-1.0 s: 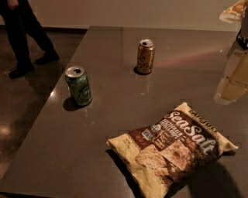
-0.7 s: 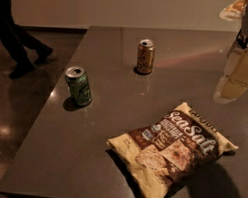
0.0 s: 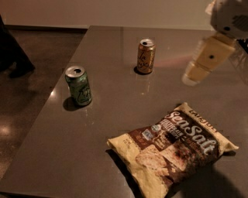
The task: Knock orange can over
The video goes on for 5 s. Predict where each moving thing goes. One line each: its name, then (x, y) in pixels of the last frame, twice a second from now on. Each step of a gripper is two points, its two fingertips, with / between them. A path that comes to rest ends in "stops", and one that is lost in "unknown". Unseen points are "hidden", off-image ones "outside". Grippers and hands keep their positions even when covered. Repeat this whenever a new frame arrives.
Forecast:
orange can: (146, 56) (146, 56) (146, 56) (146, 56) (146, 56) (146, 56) (146, 56) (146, 56) (146, 56) (144, 53) (140, 49)
robot gripper: (188, 82)/(208, 11) (167, 72)/(193, 17) (152, 67)/(179, 23) (144, 66)/(171, 30) (138, 66)/(164, 35) (134, 64)/(159, 39) (134, 62)/(155, 42) (133, 59)/(152, 44) (137, 57)/(146, 49) (136, 54)/(145, 46) (132, 50)/(141, 42)

